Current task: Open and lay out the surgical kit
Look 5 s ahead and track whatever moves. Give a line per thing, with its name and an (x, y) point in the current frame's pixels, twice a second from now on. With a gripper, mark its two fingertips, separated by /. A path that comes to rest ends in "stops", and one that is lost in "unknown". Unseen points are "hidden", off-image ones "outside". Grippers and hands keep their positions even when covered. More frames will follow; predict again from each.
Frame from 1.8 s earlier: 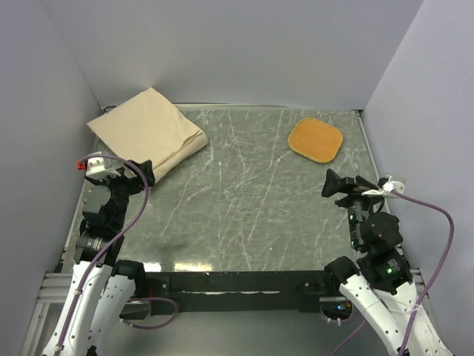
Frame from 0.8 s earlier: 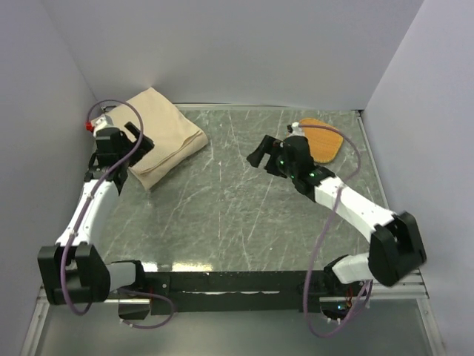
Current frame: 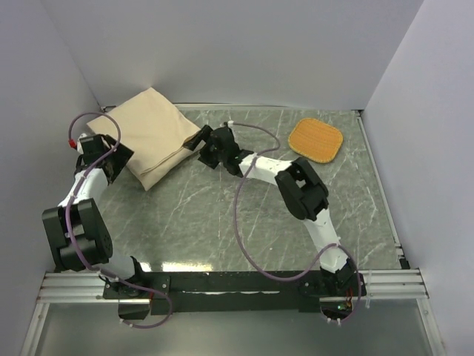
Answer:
beige cloth wrap: (147, 137) (147, 137) (147, 137) (165, 150) (184, 163) (184, 164) (184, 164) (184, 164) (185, 164) (193, 172) (232, 196)
robot's left gripper: (119, 171)/(132, 153) (132, 175)/(138, 165) (141, 167)/(141, 167) (170, 181)/(171, 181) (194, 206)/(202, 198) (163, 181)/(184, 169) (116, 142)/(138, 131) (126, 140)/(143, 131) (140, 146)/(155, 137) (149, 159)/(162, 151) (184, 198)/(200, 192)
robot's right gripper: (184, 146)/(198, 159) (172, 146)/(185, 159) (180, 151)/(181, 152) (206, 158)/(206, 158) (225, 170)/(230, 174) (225, 172)/(240, 182) (219, 167)/(234, 179) (216, 167)/(232, 179) (220, 172)/(228, 178) (228, 174)/(234, 177) (273, 190)/(279, 191)

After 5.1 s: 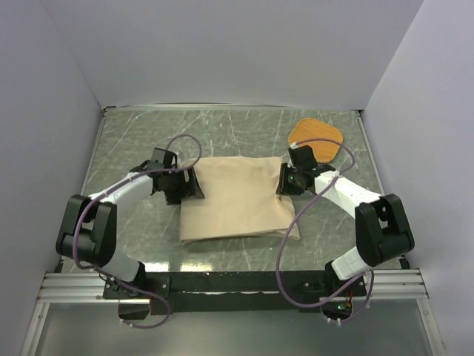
beige cloth wrap: (237, 199) (247, 213) (248, 217) stops
robot's left gripper: (187, 202)/(204, 196) (196, 222)/(215, 219) (194, 228)/(213, 224) (194, 232)/(213, 229) (195, 234)/(215, 231) (187, 220)/(210, 218) (215, 195)/(239, 202) (277, 223)/(296, 243) (299, 238)/(311, 255) (305, 242)/(312, 256) (309, 250)/(309, 250)
robot's right gripper: (277, 192)/(283, 193) (289, 205)/(295, 205) (292, 215)/(298, 216) (291, 212)/(306, 215) (305, 180)/(326, 193) (307, 170)/(326, 183) (322, 154)/(344, 169) (346, 154)/(371, 167) (348, 165)/(374, 179) (347, 168)/(373, 181) (347, 169)/(373, 182)

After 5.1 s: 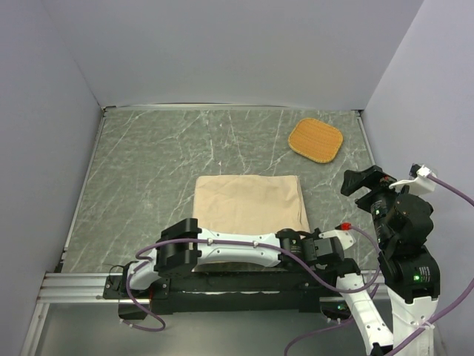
beige cloth wrap: (250, 220) (234, 220) (209, 221) (194, 222) (194, 222) (188, 221) (180, 219) stops
robot's left gripper: (309, 249)/(309, 249) (253, 195)/(253, 195) (93, 181)/(93, 181) (63, 215)/(82, 194) (133, 210)/(149, 191) (129, 205)/(140, 188) (114, 204)/(121, 187) (104, 193)/(118, 169) (100, 186)/(117, 162) (107, 202)/(125, 179) (108, 201)/(127, 179)
robot's right gripper: (347, 169)/(373, 182) (346, 169)/(372, 182) (327, 173)/(353, 181) (300, 183)/(325, 184) (290, 194)/(314, 198) (286, 208)/(309, 215) (270, 209)/(292, 213) (250, 193)/(273, 186) (198, 252)/(208, 227) (180, 264)/(182, 246) (180, 254)/(180, 249)

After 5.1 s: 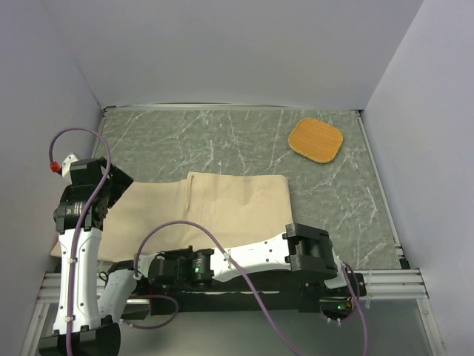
beige cloth wrap: (180, 219) (180, 219) (180, 219) (197, 215) (236, 221) stops
orange woven mat: (315, 140) (315, 140) (315, 140) (315, 140) (315, 140) (315, 140) (313, 137) (307, 130) (301, 122) stops
robot's left gripper: (108, 201)/(127, 179) (108, 201)/(128, 179) (119, 199)/(140, 181) (134, 196)/(154, 179) (150, 196)/(172, 185) (146, 195)/(169, 184) (147, 194)/(169, 181) (149, 200)/(170, 185) (145, 202)/(165, 186) (123, 209)/(139, 189) (128, 214)/(140, 198)
robot's right gripper: (180, 252)/(180, 251) (181, 248)/(181, 248) (220, 198)/(220, 198) (355, 178)/(355, 178) (405, 200)/(417, 213) (351, 165)/(368, 184) (331, 159)/(344, 177) (313, 135)/(327, 150) (308, 139)/(324, 153) (331, 190)/(349, 206) (331, 199)/(347, 213)

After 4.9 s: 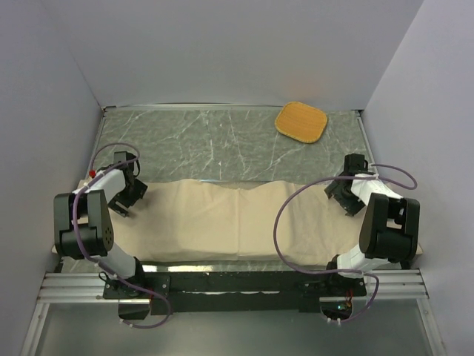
beige cloth wrap: (236, 221) (237, 219) (236, 202) (236, 181) (234, 180) (233, 183) stops
metal instrument tray: (235, 215) (235, 215) (235, 198) (235, 176) stops
robot's left gripper: (127, 215)/(140, 198) (137, 203)/(137, 203) (139, 181)/(139, 181) (129, 180)/(141, 165) (119, 195)/(132, 176) (116, 207)/(125, 186) (113, 212)/(122, 191) (120, 198)/(131, 176) (119, 212)/(127, 190) (119, 192)/(130, 171) (153, 163)/(169, 147)
robot's right gripper: (331, 198)/(347, 213) (336, 201)/(336, 201) (332, 173)/(332, 173) (330, 153)/(340, 163) (335, 169)/(343, 183) (341, 187)/(346, 202) (343, 183)/(349, 200) (330, 175)/(336, 193) (343, 188)/(348, 207) (329, 188)/(342, 207) (305, 183)/(327, 194)

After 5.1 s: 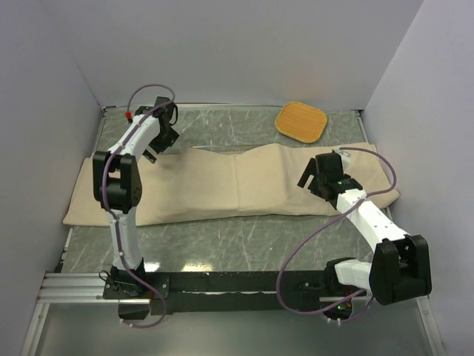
robot's left gripper: (154, 162)/(170, 147) (165, 165)/(182, 152) (165, 168)/(179, 158) (164, 169)/(176, 162) (166, 167)/(170, 164) (166, 167)/(167, 166) (166, 167)/(168, 167) (166, 168)/(167, 167) (164, 167)/(166, 166) (154, 169)/(157, 167) (152, 200)/(155, 198)
robot's right gripper: (304, 183)/(327, 194) (302, 188)/(325, 197) (302, 188)/(325, 196) (302, 187)/(325, 196) (301, 178)/(324, 187) (295, 150)/(317, 160) (283, 137)/(304, 146) (286, 147)/(296, 151) (292, 148)/(292, 148) (298, 145)/(298, 145) (299, 185)/(299, 185)

